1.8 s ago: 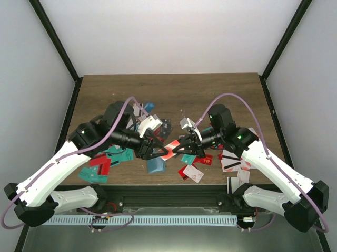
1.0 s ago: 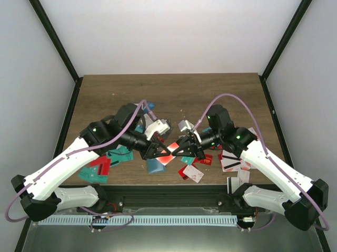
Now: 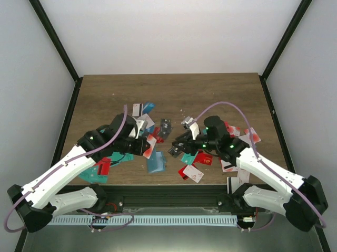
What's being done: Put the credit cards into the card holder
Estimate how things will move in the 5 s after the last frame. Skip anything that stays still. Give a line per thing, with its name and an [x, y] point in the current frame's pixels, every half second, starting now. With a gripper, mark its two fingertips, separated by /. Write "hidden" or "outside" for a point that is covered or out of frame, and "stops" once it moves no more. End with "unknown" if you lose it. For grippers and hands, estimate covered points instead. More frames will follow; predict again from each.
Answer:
white card with red circles: [150, 146] [134, 159] [132, 160] [131, 159] [130, 158] [134, 158] [132, 155] [134, 154] [140, 152] stops
blue card holder: [156, 162] [156, 161] [155, 161] [152, 162] [149, 163] [148, 164] [150, 164] [152, 166] [154, 167] [154, 166] [155, 163]
robot's left gripper: [149, 146]/[149, 146] [134, 158]/[134, 158] [132, 159]/[133, 159] [131, 158]/[131, 158] [131, 157]/[131, 157] [136, 159]/[136, 159] [132, 154]/[133, 154] [134, 154]/[134, 154] [142, 151]/[142, 151] stops
robot's right gripper: [172, 144]/[175, 140] [161, 156]/[163, 154] [155, 156]/[157, 155] [146, 160]/[148, 157] [140, 164]/[143, 160] [139, 165]/[142, 161] [142, 167]/[145, 163] [148, 170]/[151, 165] [152, 172]/[155, 167] [151, 188]/[152, 183] [155, 183]/[158, 179]

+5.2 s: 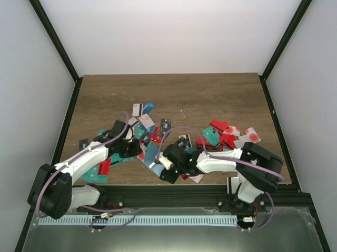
white card with red circles: [141, 152] [150, 146] [164, 139] [164, 143] [163, 147] [162, 151] [161, 154] [160, 156] stops
blue card holder: [155, 162] [160, 159] [163, 159] stops
robot's left gripper: [141, 151]/[142, 151] [152, 146]/[152, 145] [165, 139]/[165, 139] [157, 149]/[158, 149] [159, 148]/[159, 148] [163, 151]/[163, 151] [162, 153]/[162, 153] stops
robot's right gripper: [161, 177]/[163, 174] [168, 169]/[171, 166] [172, 166]/[175, 163] [174, 166]/[177, 164] [173, 165]/[177, 162] [178, 158]/[184, 156] [178, 160]/[183, 159] [177, 160]/[181, 159] stops

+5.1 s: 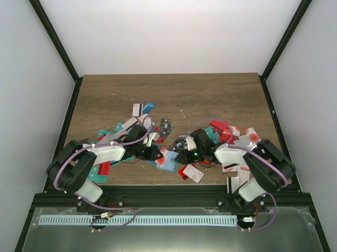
white card with red circles: [162, 156] [162, 157] [160, 159] [159, 160] stops
robot's left gripper: [162, 156]/[163, 156] [162, 158]/[163, 158] [159, 160]/[162, 160] [155, 160]/[161, 160] [159, 162]/[166, 162] [155, 159]/[165, 160] [152, 160]/[163, 161] [154, 162]/[165, 162] [151, 161]/[162, 162] [151, 166]/[162, 166] [156, 166]/[166, 166]

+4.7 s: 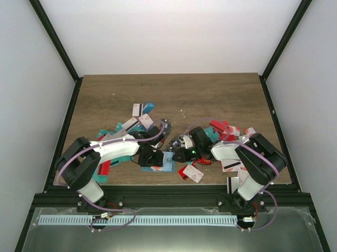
white card with red circles: [157, 163] [161, 163] [161, 163] [162, 160] [162, 158] [165, 159] stops
robot's left gripper: [152, 166]/[163, 166] [157, 167]/[166, 166] [156, 166]/[161, 165] [156, 162]/[157, 162] [156, 160]/[157, 160] [159, 163]/[160, 163] [161, 164]/[162, 164] [159, 160]/[164, 160] [161, 161]/[163, 161] stops
robot's right gripper: [173, 159]/[175, 159] [173, 159]/[175, 159] [173, 159]/[175, 159] [176, 161]/[179, 161] [169, 166]/[171, 166] [173, 165]/[174, 164] [173, 164]/[174, 164] [172, 163]/[173, 163] [169, 165]/[171, 165] stops

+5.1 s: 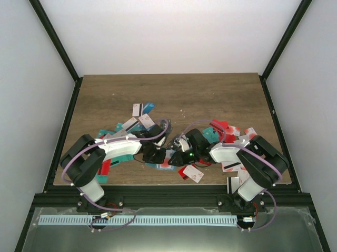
blue card holder: [160, 160] [159, 160] [157, 159] [157, 159] [157, 159] [157, 159] [158, 159] [158, 159] [157, 159] [152, 159] [152, 159]
robot's left gripper: [162, 162]/[163, 162] [162, 162]/[163, 162] [162, 159]/[162, 159] [158, 156]/[159, 156] [157, 160]/[157, 160] [157, 162]/[157, 162] [158, 162]/[158, 162] [158, 162]/[158, 162] [153, 154]/[153, 154] [140, 159]/[141, 158] [138, 159]/[139, 159]
robot's right gripper: [168, 163]/[172, 162] [167, 162]/[171, 161] [164, 159]/[167, 158] [163, 160]/[166, 159] [166, 163]/[170, 162] [166, 164]/[170, 163] [164, 162]/[168, 161] [159, 160]/[163, 159] [155, 161]/[159, 160] [148, 163]/[155, 161] [140, 163]/[149, 159]

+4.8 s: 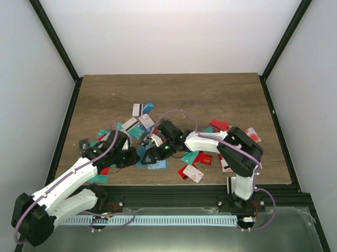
robot's left gripper: [139, 159]/[140, 159] [137, 160]/[138, 159] [140, 157]/[140, 157] [149, 153]/[150, 152] [145, 158]/[146, 158] [144, 153]/[145, 153] [169, 146]/[170, 146] [182, 153]/[183, 153] [185, 168]/[186, 168] [190, 172]/[191, 173] [194, 163]/[195, 163]
robot's right gripper: [142, 163]/[151, 160] [139, 163]/[150, 159] [142, 160]/[154, 154] [150, 159]/[164, 152] [168, 159]/[183, 154] [182, 155]/[200, 153] [193, 156]/[210, 162] [196, 162]/[213, 172] [193, 170]/[208, 181] [189, 171]/[203, 183] [191, 172]/[205, 185]

